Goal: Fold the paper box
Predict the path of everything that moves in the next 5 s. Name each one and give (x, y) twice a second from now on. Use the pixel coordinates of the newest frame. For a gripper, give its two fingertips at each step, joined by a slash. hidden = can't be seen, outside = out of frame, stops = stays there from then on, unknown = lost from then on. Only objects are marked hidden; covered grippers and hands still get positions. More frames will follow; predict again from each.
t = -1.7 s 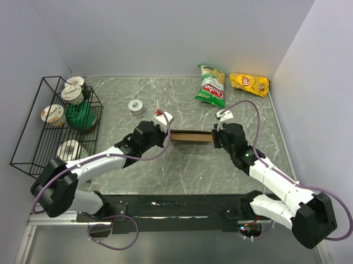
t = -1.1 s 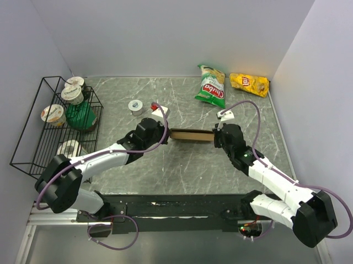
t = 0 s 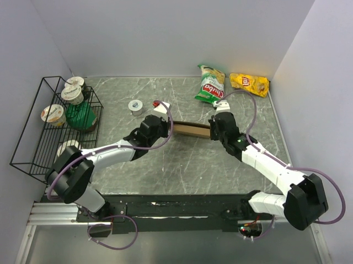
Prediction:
brown paper box: (191, 130) (188, 136) (188, 140) (186, 137) (182, 137) (177, 138) stops
robot's left gripper: (170, 124)/(170, 124) (167, 132)/(167, 132) (165, 137)/(165, 137) (165, 130)/(165, 130) (160, 127)/(170, 131) (147, 120)/(162, 125) (147, 125)/(158, 130) (149, 132)/(155, 134) (150, 133)/(153, 134) (152, 134)/(153, 135) (153, 134)/(153, 134)
robot's right gripper: (212, 129)/(212, 129) (210, 131)/(210, 131) (209, 134)/(209, 134) (208, 130)/(208, 130) (204, 130)/(204, 130) (200, 132)/(200, 132) stops

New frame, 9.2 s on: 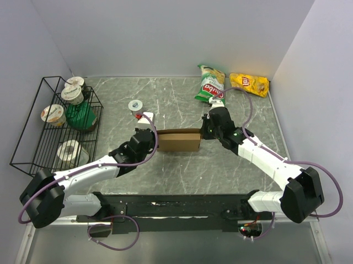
brown paper box: (179, 140) (179, 140) (179, 141) (179, 141) (182, 141) (185, 142) (189, 142) (192, 143) (195, 144) (196, 144) (198, 145)
robot's left gripper: (156, 133)/(156, 133) (157, 133)/(157, 133) (157, 133)/(157, 133) (157, 134)/(157, 134) (160, 134)/(160, 134) (162, 134)/(162, 134) (167, 133)/(167, 133) (171, 135)/(171, 135) (174, 138)/(174, 138) stops
robot's right gripper: (200, 131)/(200, 131) (201, 132)/(201, 132) (201, 132)/(201, 132) (201, 134)/(201, 134) (203, 135)/(203, 135) (208, 135)/(208, 135) (212, 135)/(212, 135) (216, 136)/(216, 136) (218, 136)/(218, 136) stops

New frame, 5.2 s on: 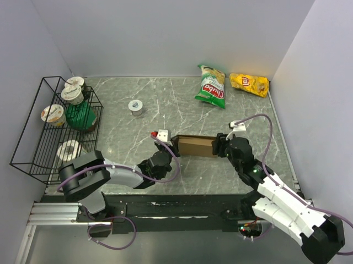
robot's left gripper: (177, 139)/(177, 139) (181, 140)/(181, 140) (181, 140)/(181, 140) (181, 141)/(181, 141) (182, 142)/(182, 142) (180, 143)/(185, 145) (180, 146)/(187, 149) (164, 157)/(177, 165) (165, 140)/(180, 144) (174, 144)/(186, 142) (176, 143)/(186, 140)
robot's right gripper: (213, 141)/(223, 141) (215, 142)/(230, 141) (206, 130)/(219, 129) (207, 137)/(217, 137) (211, 140)/(219, 140) stops

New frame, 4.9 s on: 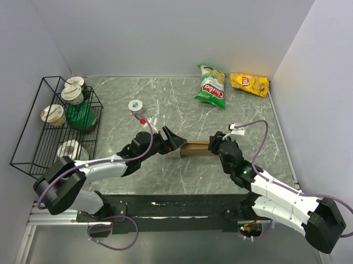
brown paper box: (200, 148) (200, 148) (201, 147) (201, 147) (201, 147) (201, 146) (201, 146) (202, 146) (204, 146) (208, 145) (209, 146)
robot's left gripper: (176, 144)/(186, 140) (180, 143)/(185, 140) (181, 141)/(186, 139) (181, 141)/(186, 139) (181, 141)/(185, 139) (181, 140)/(185, 139) (181, 141)/(185, 140) (182, 140)/(186, 140) (184, 139)/(188, 139) (187, 136)/(191, 136) (187, 137)/(190, 137)
robot's right gripper: (211, 137)/(219, 138) (211, 137)/(219, 138) (211, 137)/(219, 138) (211, 137)/(219, 138) (211, 137)/(219, 138) (210, 136)/(218, 138) (210, 136)/(218, 138) (212, 135)/(219, 139) (208, 134)/(221, 137) (223, 139)/(238, 142) (230, 142)/(240, 148)

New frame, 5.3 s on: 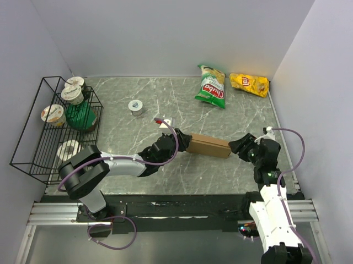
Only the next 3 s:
brown paper box: (209, 146) (209, 146) (209, 148) (202, 152) (199, 151) (199, 142) (197, 135)
robot's left gripper: (187, 137)/(190, 137) (187, 137)/(190, 137) (186, 139)/(189, 140) (172, 162)/(176, 163) (174, 159)/(181, 160) (170, 137)/(176, 137) (164, 121)/(174, 121)
robot's right gripper: (230, 143)/(237, 147) (233, 144)/(234, 144) (234, 142)/(234, 142) (228, 147)/(237, 152) (218, 156)/(227, 161) (202, 159)/(212, 164) (188, 148)/(198, 151)

